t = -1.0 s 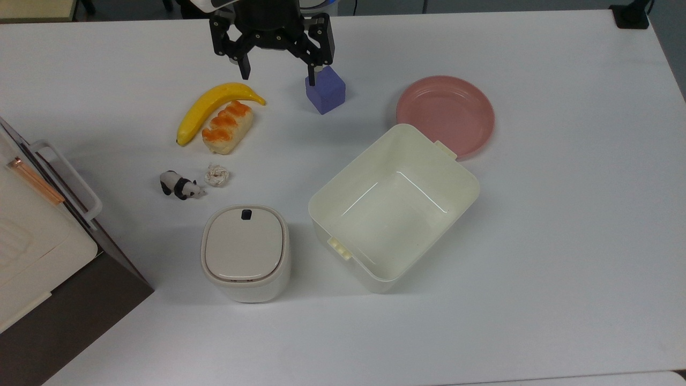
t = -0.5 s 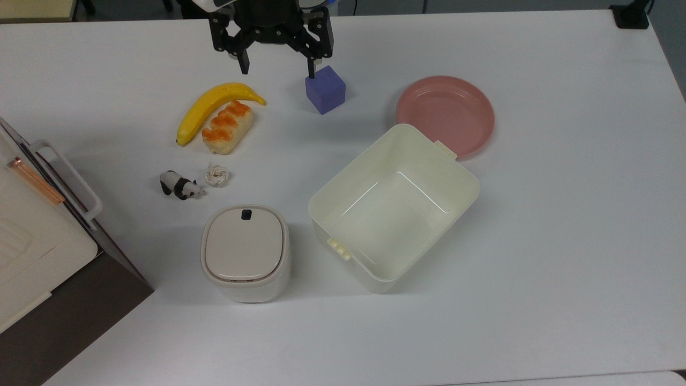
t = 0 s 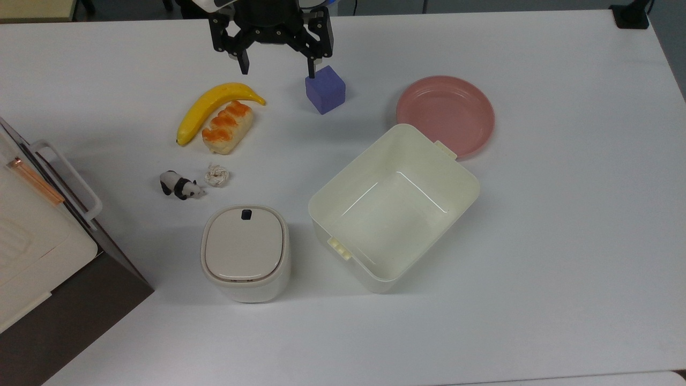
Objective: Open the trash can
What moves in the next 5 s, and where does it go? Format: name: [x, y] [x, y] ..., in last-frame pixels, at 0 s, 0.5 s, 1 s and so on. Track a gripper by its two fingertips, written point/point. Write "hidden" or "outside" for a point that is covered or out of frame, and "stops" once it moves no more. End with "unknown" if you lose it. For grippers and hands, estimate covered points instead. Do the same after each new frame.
gripper: [249, 70]/[310, 73] [248, 70]/[310, 73] [244, 71]/[305, 72] [261, 78]/[290, 78] [275, 79]/[276, 79] [274, 79]/[275, 79] [272, 79]/[272, 79] [267, 139]/[267, 140] [255, 191]/[255, 191] [237, 201]/[238, 201] [234, 217]/[235, 217]

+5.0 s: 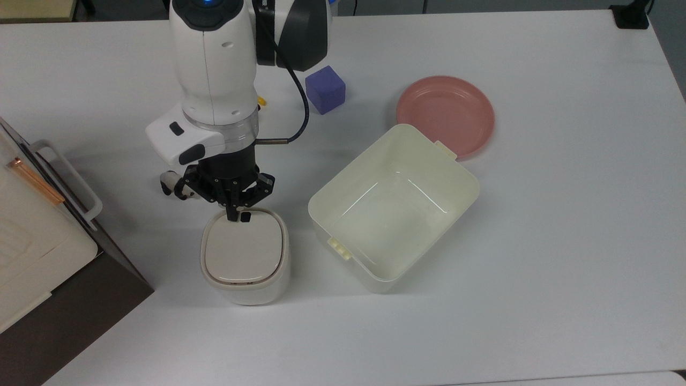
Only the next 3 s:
gripper: [234, 217]/[235, 217] [235, 218]/[235, 218] [221, 178]/[222, 178] [231, 117]/[232, 117] [245, 81]/[246, 81] [230, 63]/[279, 67] [235, 48]/[299, 52]

